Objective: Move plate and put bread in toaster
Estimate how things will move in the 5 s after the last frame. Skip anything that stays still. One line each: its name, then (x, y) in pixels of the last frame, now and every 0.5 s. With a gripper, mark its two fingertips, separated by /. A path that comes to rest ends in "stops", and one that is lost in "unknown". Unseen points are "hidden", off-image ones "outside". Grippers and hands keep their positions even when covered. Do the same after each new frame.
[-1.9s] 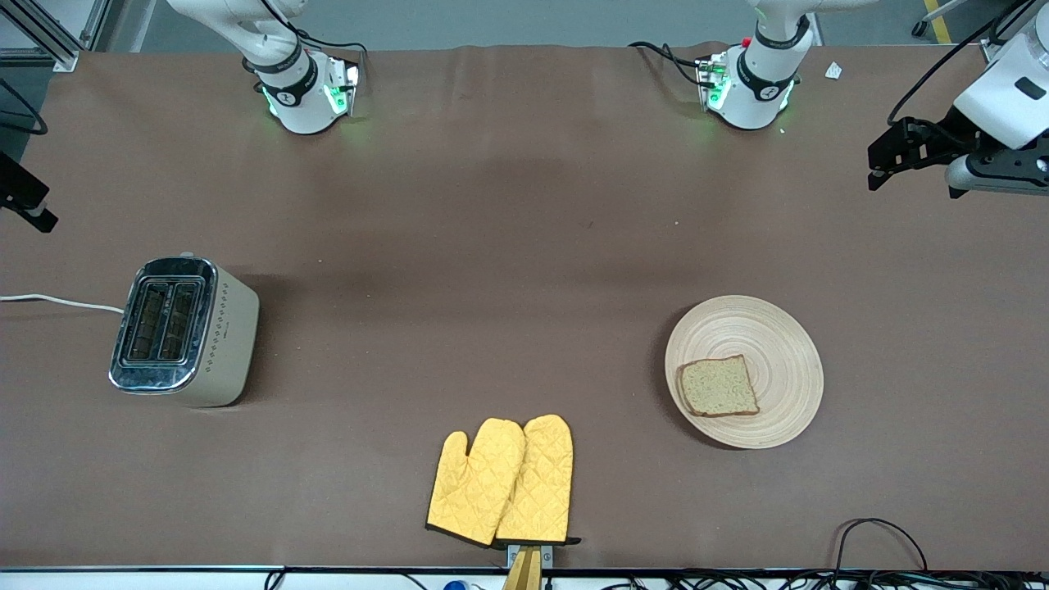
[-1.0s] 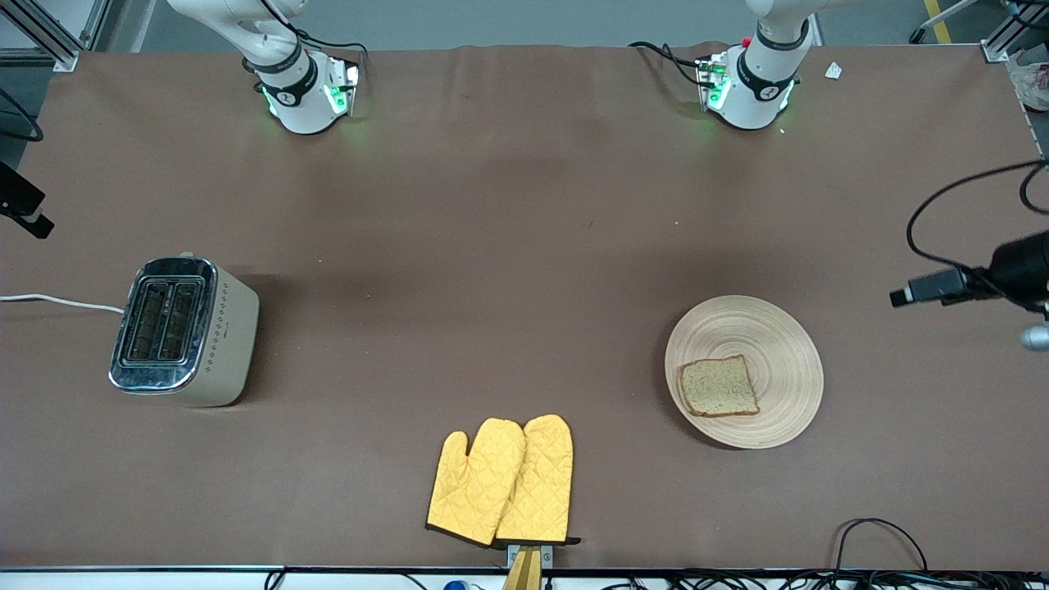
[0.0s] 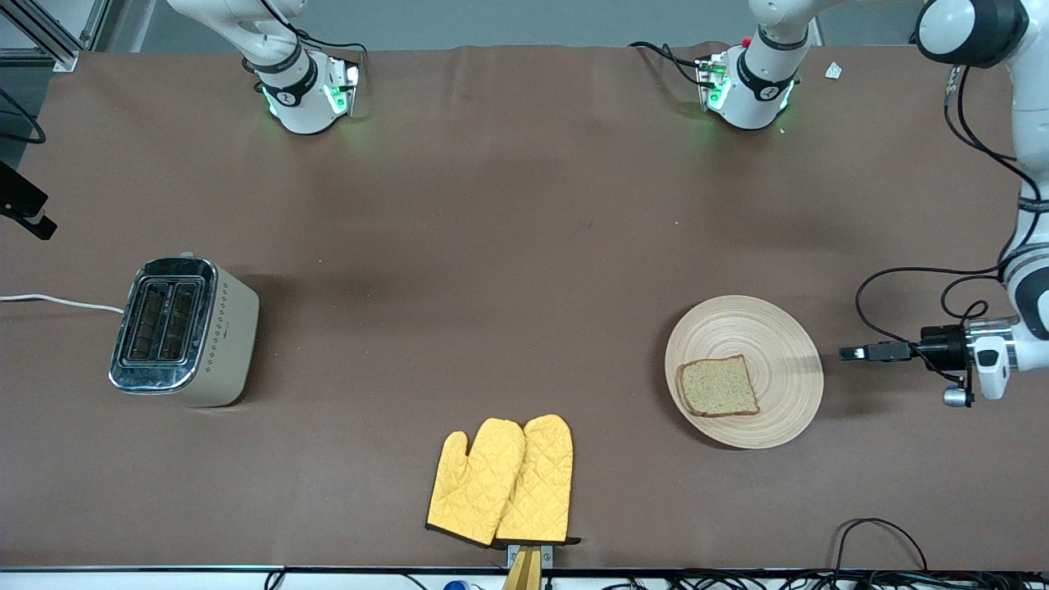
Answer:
round wooden plate: (744, 372) (743, 372) (741, 372) (719, 374) (657, 364) (569, 331) (514, 323) stops
slice of bread: (718, 387) (717, 387) (715, 387) (691, 389) (624, 376) (536, 340) (485, 334) stops
robot's left gripper: (841, 355)/(849, 355) (819, 364)/(824, 366) (809, 365)/(810, 366) (792, 373)/(792, 374) (735, 371)/(735, 373) (633, 341)/(634, 343) (578, 329)/(580, 331) (578, 332)/(586, 337) (664, 393)/(684, 394) (729, 410)/(759, 402) (819, 341)/(875, 332)
robot's right gripper: outside/(50, 235) outside/(50, 235) outside/(51, 235) (6, 252)/(79, 257) (13, 255)/(86, 259) (43, 270)/(111, 273) (50, 267)/(117, 271) (99, 254)/(160, 253) (205, 270)/(264, 265) (352, 314)/(404, 307) (396, 329)/(442, 322)

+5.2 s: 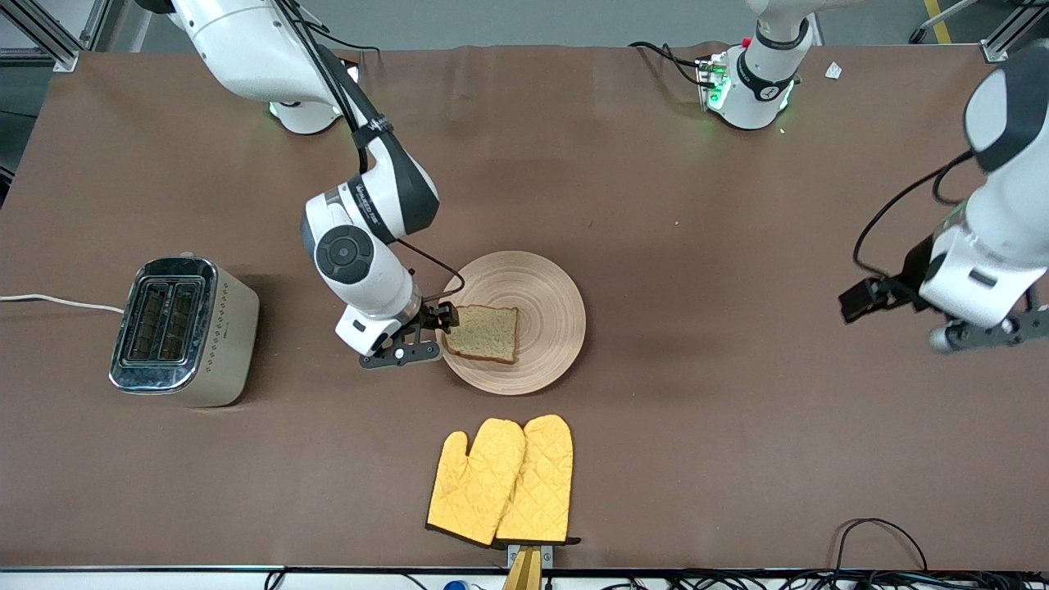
slice of bread: (482, 333) (482, 333) (482, 333) (482, 333) (482, 333) (481, 333) (419, 333) (296, 332) (194, 312) (170, 307) (170, 309)
robot's left gripper: (847, 316)/(910, 306) (917, 222)/(993, 213) (905, 212)/(977, 206) (904, 213)/(976, 209) (905, 220)/(977, 220) (906, 228)/(977, 228) (927, 230)/(998, 227) stops
robot's right gripper: (404, 335)/(446, 328) (418, 347)/(450, 341) (430, 343)/(452, 339) (437, 340)/(457, 337) (442, 339)/(455, 337) (448, 340)/(448, 339) (427, 321)/(428, 321) (265, 318)/(266, 318) (124, 303)/(125, 304) (121, 295)/(122, 295) (112, 294)/(114, 294)

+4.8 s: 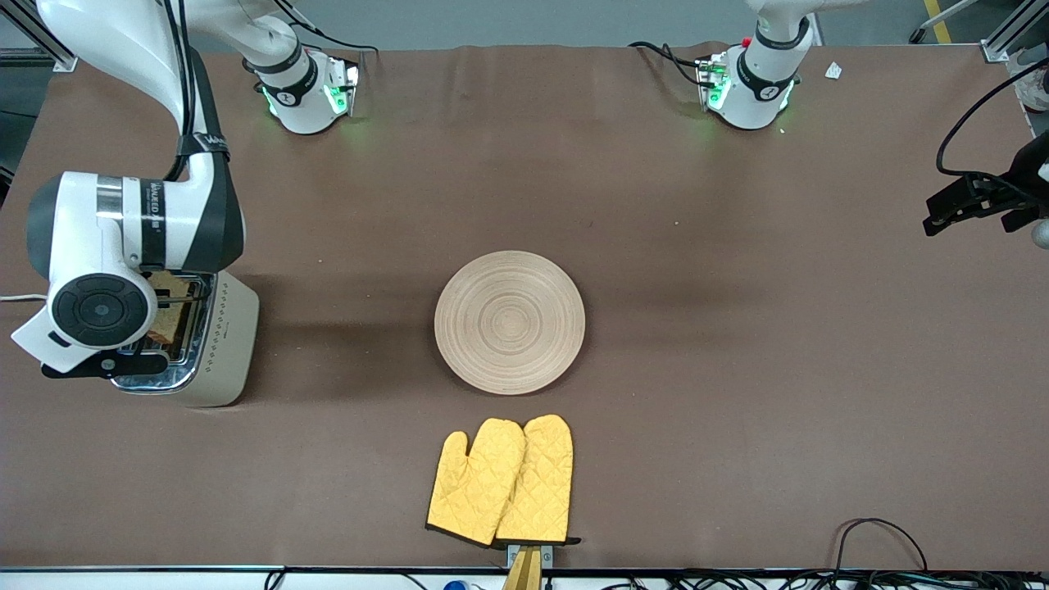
robot's left gripper: (930, 229)/(1002, 226) (930, 229)/(1002, 226) (924, 233)/(996, 231) (925, 233)/(997, 231) (930, 233)/(1003, 230) (927, 232)/(1000, 231) (926, 233)/(999, 231) (905, 228)/(979, 229) (897, 228)/(970, 230) (905, 239)/(978, 241) (906, 247)/(979, 249)
robot's right gripper: (115, 294)/(116, 294) (113, 294)/(114, 294) (117, 300)/(118, 300) (115, 300)/(116, 300) (110, 300)/(111, 300) (104, 301)/(105, 301) (101, 302)/(102, 302) (122, 316)/(123, 316) (113, 337)/(150, 334) (69, 311)/(151, 310) (42, 273)/(111, 268)

